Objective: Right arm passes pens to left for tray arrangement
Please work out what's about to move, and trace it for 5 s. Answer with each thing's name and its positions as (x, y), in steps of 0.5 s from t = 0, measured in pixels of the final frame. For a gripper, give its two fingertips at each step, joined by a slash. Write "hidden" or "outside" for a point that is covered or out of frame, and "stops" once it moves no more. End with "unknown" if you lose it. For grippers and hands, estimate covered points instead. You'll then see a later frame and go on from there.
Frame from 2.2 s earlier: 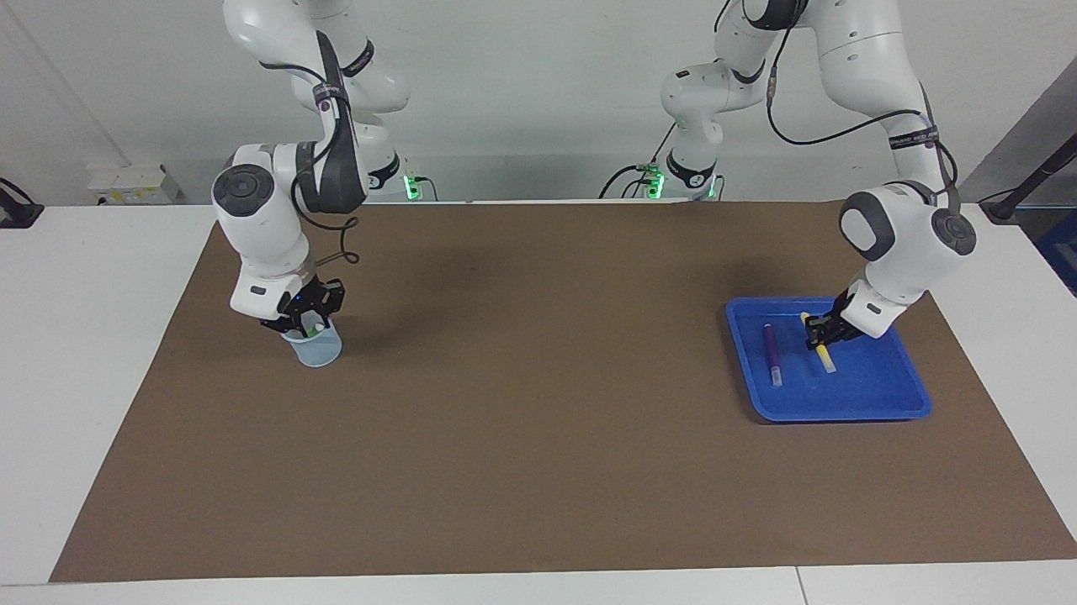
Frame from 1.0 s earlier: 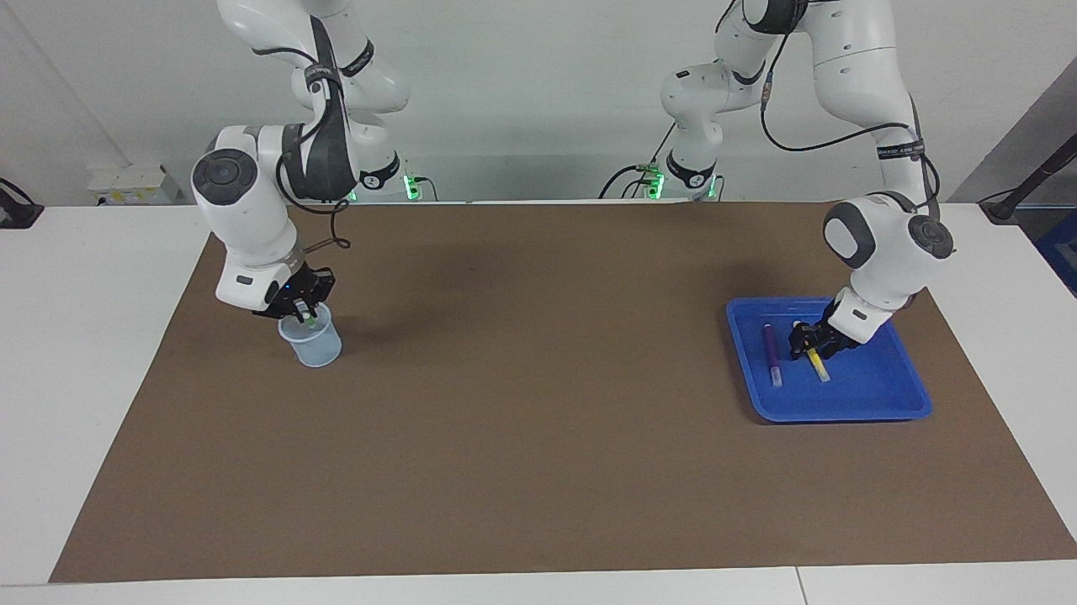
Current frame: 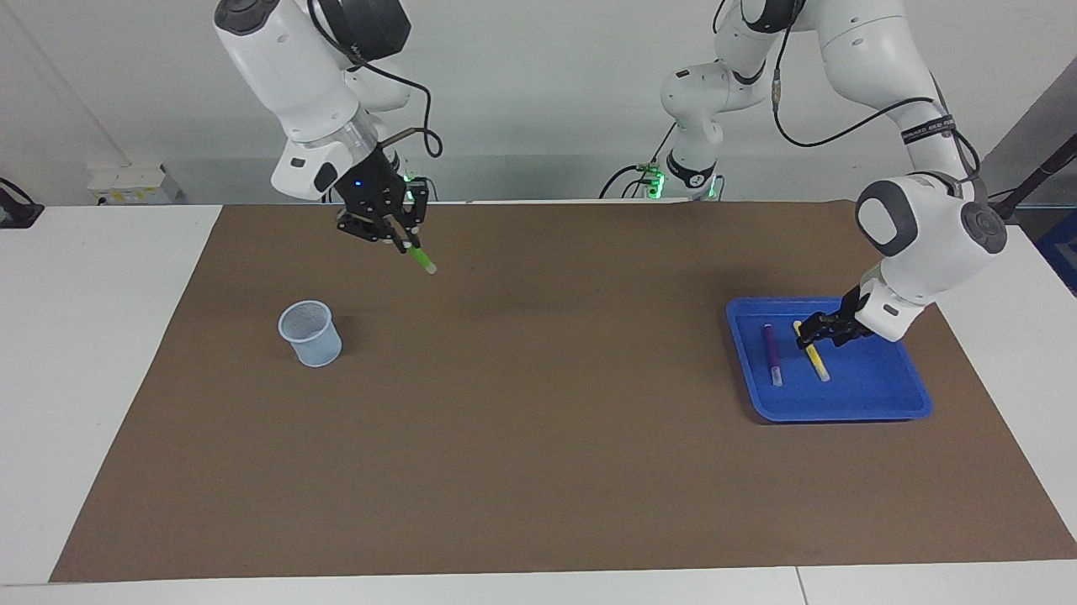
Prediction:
green pen: (414, 250) (512, 266) (576, 270) (624, 276) (637, 281) stops
robot's left gripper: (802, 347)/(835, 345) (784, 331)/(811, 322) (766, 314)/(777, 294) (740, 300)/(739, 274) (710, 296)/(701, 269) (655, 300)/(646, 274) (652, 301)/(644, 278) (644, 296)/(639, 283) stops
robot's right gripper: (403, 250)/(414, 245) (500, 262)/(510, 258) (553, 260)/(561, 256) (602, 262)/(608, 258) (610, 267)/(616, 263) (616, 261)/(622, 257) (616, 261)/(622, 257) (615, 262)/(621, 257) (611, 265)/(617, 261) (610, 265)/(620, 259) (581, 267)/(617, 249)

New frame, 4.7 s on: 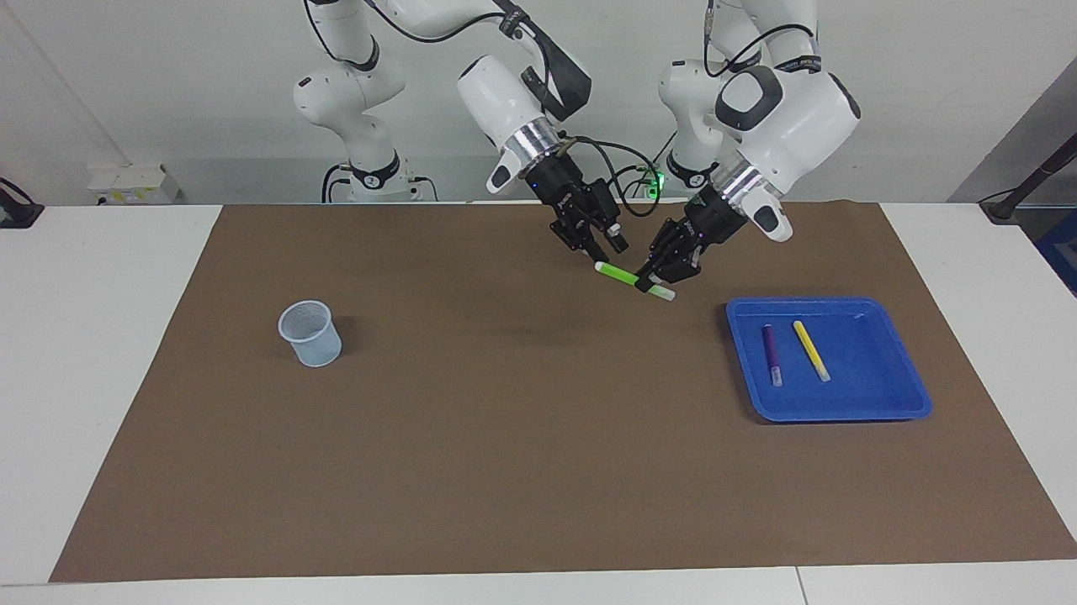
green pen: (634, 281) (644, 281) (699, 275) (749, 268) (803, 279) (825, 306) (841, 330) (843, 338) (848, 346) stops
robot's left gripper: (640, 289)/(638, 283) (648, 289)/(646, 283) (703, 284)/(704, 279) (752, 270)/(758, 268) (800, 283)/(808, 283) (820, 312)/(829, 311) (838, 335)/(846, 335) (840, 345)/(848, 345) (846, 354)/(855, 353) (837, 355)/(878, 353) (864, 351)/(912, 349)
robot's right gripper: (608, 265)/(625, 253) (551, 268)/(591, 249) (470, 278)/(517, 258) (380, 280)/(430, 260) (358, 278)/(408, 261) (321, 285)/(375, 271) (310, 294)/(366, 280) (299, 295)/(355, 281) (292, 290)/(348, 278) stops

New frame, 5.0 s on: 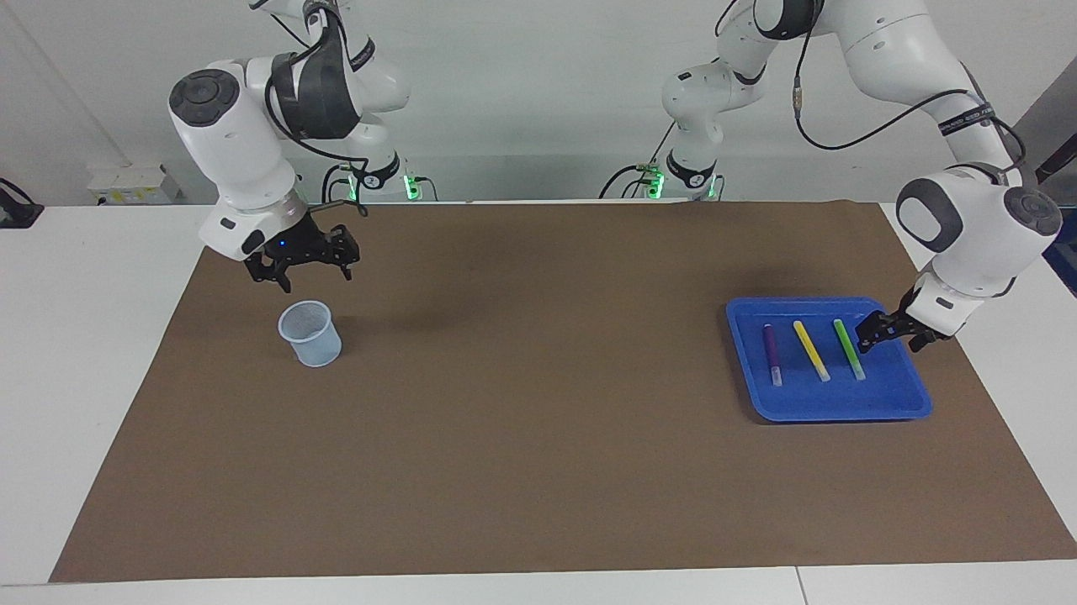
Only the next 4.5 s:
robot's left gripper: (864, 351)/(912, 349) (872, 344)/(922, 338) (857, 307)/(909, 299) (837, 255)/(894, 249) (816, 233)/(873, 228) stops
robot's right gripper: (291, 289)/(348, 277) (290, 289)/(346, 278) (289, 287)/(346, 276) (279, 264)/(339, 252) (252, 246)/(313, 239) stops

